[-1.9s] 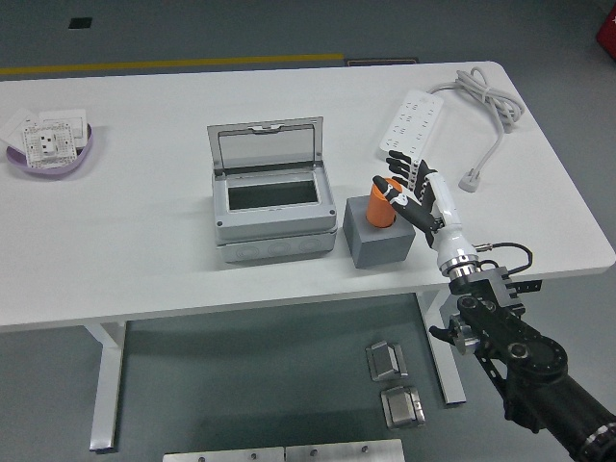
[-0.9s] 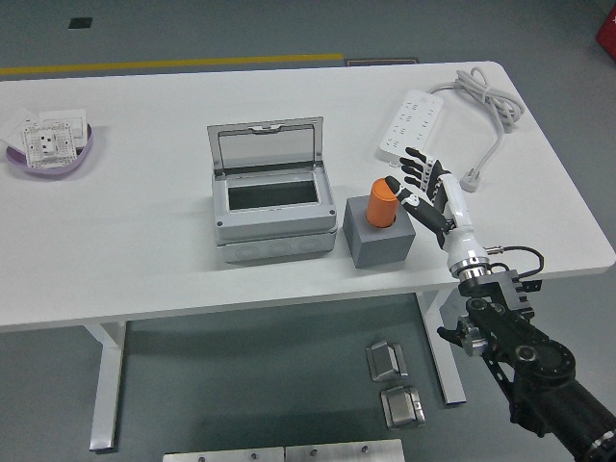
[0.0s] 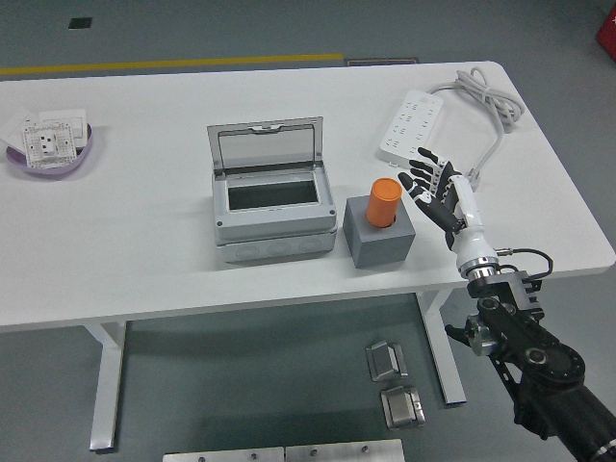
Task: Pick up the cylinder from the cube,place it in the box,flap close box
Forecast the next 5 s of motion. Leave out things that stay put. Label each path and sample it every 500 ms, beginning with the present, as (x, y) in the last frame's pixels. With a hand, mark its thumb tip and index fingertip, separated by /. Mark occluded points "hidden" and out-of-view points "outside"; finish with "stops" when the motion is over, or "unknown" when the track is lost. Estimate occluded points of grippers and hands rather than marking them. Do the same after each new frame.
orange cylinder: (383, 202) (383, 202) (383, 202) (383, 202) (383, 202) (383, 202) (378, 204) (385, 182) (336, 154) (298, 176) (297, 172)
black and white robot hand: (400, 175)/(420, 149) (390, 158)/(395, 145) (363, 183)/(380, 150) (354, 193)/(376, 156) (355, 197)/(375, 158) (366, 193)/(367, 170) (359, 194)/(357, 178) (364, 170)/(361, 161) (313, 154)/(305, 145) (273, 183)/(263, 163) (272, 183)/(261, 163)

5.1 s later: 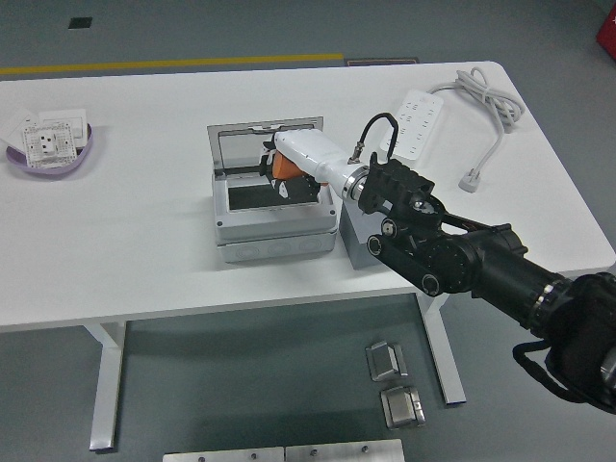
orange cylinder: (298, 169) (303, 173) (304, 174) (278, 191) (259, 203) (256, 209) stops
black and white robot hand: (273, 182)/(263, 163) (277, 186)/(268, 166) (271, 176)/(254, 152) (269, 186)/(251, 129) (246, 201)/(232, 146) (218, 209)/(204, 155) (286, 176)/(280, 129) (387, 138)/(388, 109) (459, 124)/(458, 103) (483, 121)/(480, 106) (477, 123)/(474, 109)
human hand on the right: outside outside outside outside outside outside (245, 13)/(250, 24) (255, 142)/(272, 146) (261, 138)/(263, 156) (265, 137)/(260, 160) (265, 137)/(261, 161)

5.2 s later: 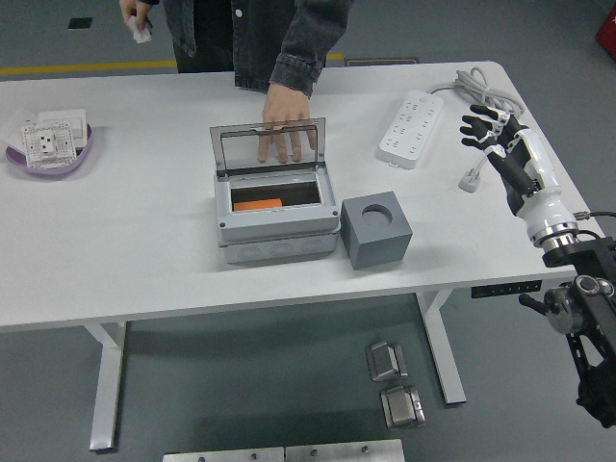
gray box with transparent flap: (275, 193) (275, 193) (275, 193) (276, 194) (276, 194) (276, 194) (277, 199) (277, 208) stops
black and white robot hand: (475, 122)/(472, 108) (470, 126)/(468, 113) (426, 127)/(430, 110) (379, 108)/(386, 89) (326, 100)/(335, 78) (281, 121)/(289, 97) (262, 154)/(268, 127) (252, 190)/(254, 158) (269, 203)/(268, 169) (339, 172)/(342, 139) (472, 133)/(475, 110)
human hand on the left: (141, 28)/(128, 24) (142, 31)/(129, 26) (142, 32)/(126, 26) (143, 30)/(127, 25) (142, 28)/(125, 23) (142, 29)/(125, 24) (143, 28)/(128, 27) (143, 26)/(130, 30) (142, 23)/(134, 27) (144, 4)/(136, 6) outside

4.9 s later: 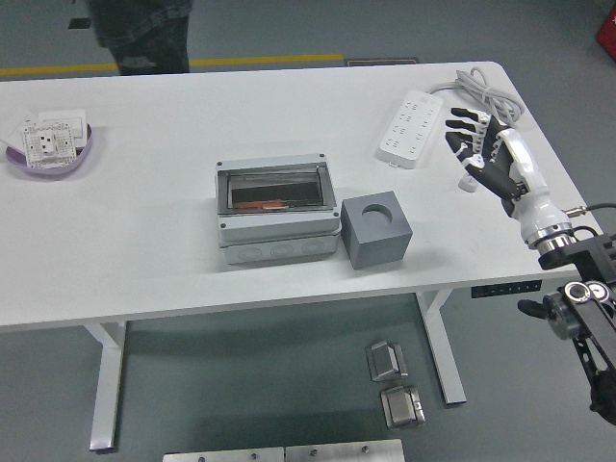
black and white robot hand: (449, 136)/(452, 111) (543, 122)/(544, 106) (547, 116)/(551, 99) (552, 118)/(558, 100) (552, 124)/(557, 107) (546, 127)/(550, 112) (541, 127)/(544, 113) (543, 127)/(544, 113) stops

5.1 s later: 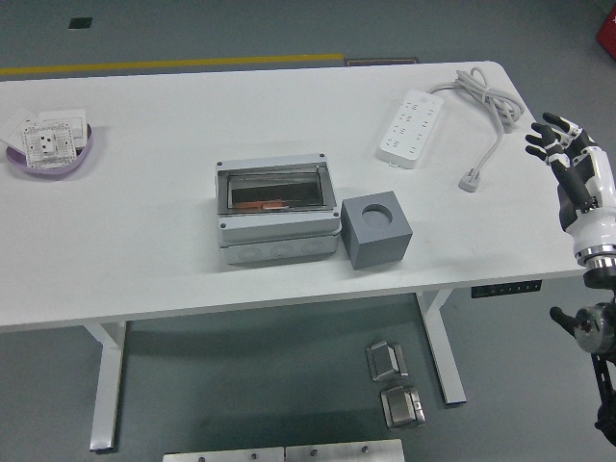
black and white robot hand: (546, 130)/(545, 115) (550, 130)/(548, 115) (554, 129)/(552, 116) (556, 129)/(555, 116) (559, 127)/(559, 113) (562, 127)/(563, 113) (562, 129)/(563, 115) (558, 133)/(560, 119) stops

